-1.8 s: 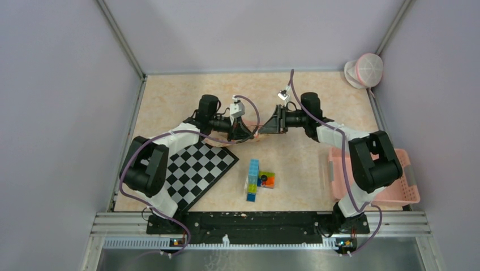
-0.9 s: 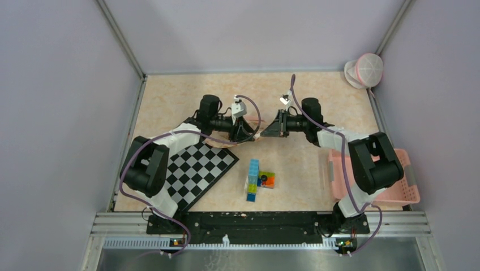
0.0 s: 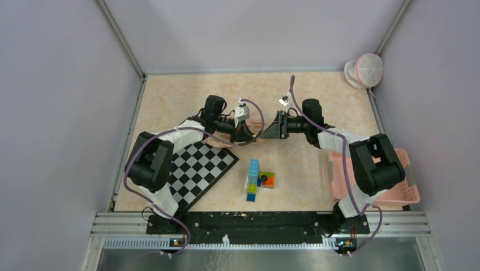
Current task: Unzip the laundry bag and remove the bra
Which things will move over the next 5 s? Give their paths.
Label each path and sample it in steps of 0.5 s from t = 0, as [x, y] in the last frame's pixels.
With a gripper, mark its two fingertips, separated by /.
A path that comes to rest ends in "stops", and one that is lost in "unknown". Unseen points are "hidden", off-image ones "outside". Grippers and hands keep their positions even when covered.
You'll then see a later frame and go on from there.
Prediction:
robot's right gripper: [259, 136]/[261, 136] [260, 139]/[261, 139] [259, 140]/[259, 140] [259, 139]/[261, 139] [258, 142]/[259, 142] [259, 142]/[259, 142] [264, 137]/[264, 137] [267, 138]/[267, 138] [261, 145]/[263, 143] [258, 146]/[261, 144] [258, 141]/[261, 139]

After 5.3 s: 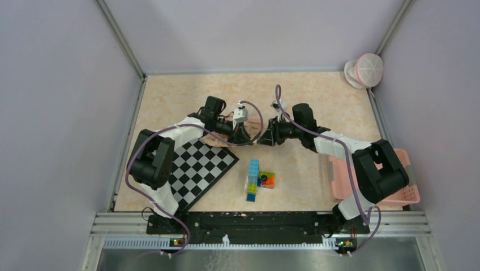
robot's left gripper: [254, 144]/[254, 144] [253, 144]/[253, 144] [253, 141]/[253, 141] [254, 142]/[254, 142] [254, 142]/[254, 142] [252, 141]/[252, 141] [251, 143]/[251, 143] [250, 147]/[249, 151] [251, 140]/[248, 153] [254, 146]/[253, 149] [255, 146]/[254, 148]
robot's right gripper: [258, 141]/[261, 139] [260, 140]/[260, 140] [264, 139]/[264, 139] [260, 140]/[262, 138] [259, 139]/[259, 139] [266, 137]/[266, 137] [260, 146]/[263, 143] [259, 151]/[263, 146] [267, 150]/[272, 147] [263, 154]/[267, 150] [258, 150]/[261, 146]

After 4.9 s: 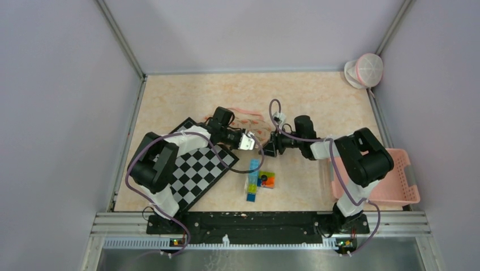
pink patterned laundry bag: [237, 130] [237, 130] [237, 129] [239, 129] [247, 123] [251, 118] [252, 120] [252, 121] [260, 121] [266, 122] [267, 123]
robot's left gripper: [255, 146]/[254, 148] [254, 147]/[254, 149] [253, 147]/[253, 148] [252, 147]/[252, 147] [252, 138]/[252, 138] [245, 131]/[243, 143] [256, 140]/[254, 149] [256, 144]/[256, 144] [252, 146]/[252, 146] [252, 136]/[249, 146] [252, 141]/[252, 141]
robot's right gripper: [258, 152]/[262, 148] [258, 150]/[259, 148] [260, 149]/[260, 149] [265, 150]/[265, 149] [268, 148]/[268, 148] [260, 147]/[260, 147] [259, 150]/[259, 150] [259, 149]/[259, 149] [268, 155]/[268, 155] [260, 150]/[260, 149] [258, 148]/[258, 148]

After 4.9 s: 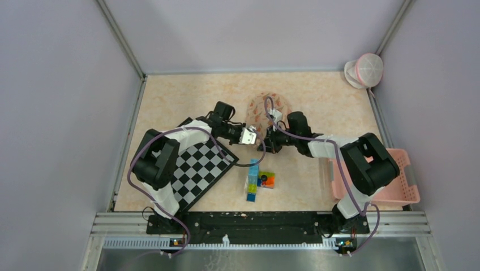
pink patterned laundry bag: [267, 123] [269, 124] [269, 128] [270, 131] [271, 133] [267, 139] [267, 139] [267, 137] [264, 135] [257, 137] [254, 136]
robot's left gripper: [252, 141]/[252, 141] [248, 141]/[248, 141] [251, 135]/[248, 145] [250, 146]/[250, 146] [245, 141]/[245, 141] [252, 139]/[249, 149] [244, 147]/[244, 147] [243, 145]/[243, 145] [237, 135]/[236, 139] [248, 127]/[248, 137] [223, 122]/[227, 132]
robot's right gripper: [257, 148]/[257, 148] [268, 152]/[268, 152] [259, 154]/[260, 154] [259, 152]/[259, 152] [268, 152]/[268, 152] [262, 153]/[262, 153] [262, 152]/[262, 152] [271, 151]/[272, 151] [274, 150]/[274, 150] [264, 153]/[264, 153] [264, 153]/[264, 153]

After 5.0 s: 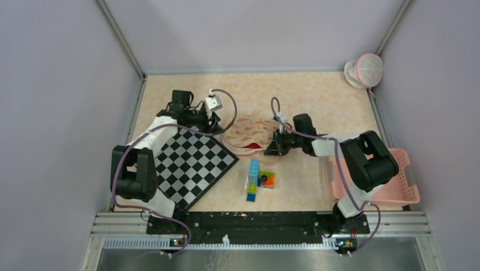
pink patterned laundry bag: [254, 135] [254, 135] [254, 133] [254, 132] [253, 133] [251, 129] [250, 125] [251, 124] [255, 121] stops
robot's left gripper: [222, 121]/[226, 131] [252, 133]/[255, 140] [249, 136]/[251, 141] [245, 132]/[246, 137] [241, 125]/[242, 132] [254, 134]/[253, 145] [260, 142]/[259, 147] [258, 143]/[258, 143] [253, 142]/[253, 142] [249, 138]/[249, 140] [258, 139]/[255, 149]
robot's right gripper: [264, 153]/[264, 153] [263, 151]/[263, 151] [267, 148]/[267, 148] [275, 148]/[275, 148] [273, 148]/[273, 148] [266, 149]/[266, 149] [263, 148]/[263, 148] [269, 148]/[269, 148] [272, 154]/[273, 154] [272, 155]/[273, 155] [265, 149]/[266, 148]

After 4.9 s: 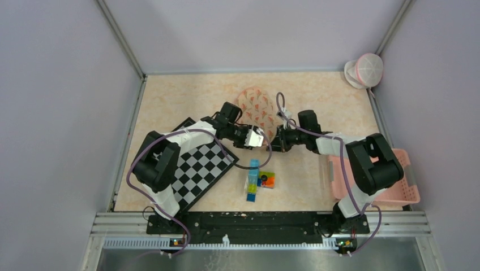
pink patterned laundry bag: [255, 118] [256, 118] [264, 120] [266, 121] [266, 120] [266, 120] [267, 121] [268, 122] [267, 122] [266, 121] [262, 121]
robot's left gripper: [257, 139]/[254, 148] [256, 145]/[256, 145] [249, 142]/[249, 142] [246, 136]/[246, 142] [254, 136]/[252, 147] [256, 144]/[256, 145] [252, 147]/[252, 147] [251, 148]/[251, 148] [253, 147]/[253, 147] [260, 131]/[261, 143] [231, 106]/[243, 116]
robot's right gripper: [266, 149]/[266, 149] [265, 149]/[265, 149] [267, 153]/[267, 153] [266, 152]/[266, 152] [261, 149]/[261, 149] [261, 148]/[261, 148] [267, 150]/[267, 150] [270, 148]/[270, 148] [272, 145]/[272, 145] [277, 134]/[286, 133] [279, 121]/[289, 122]

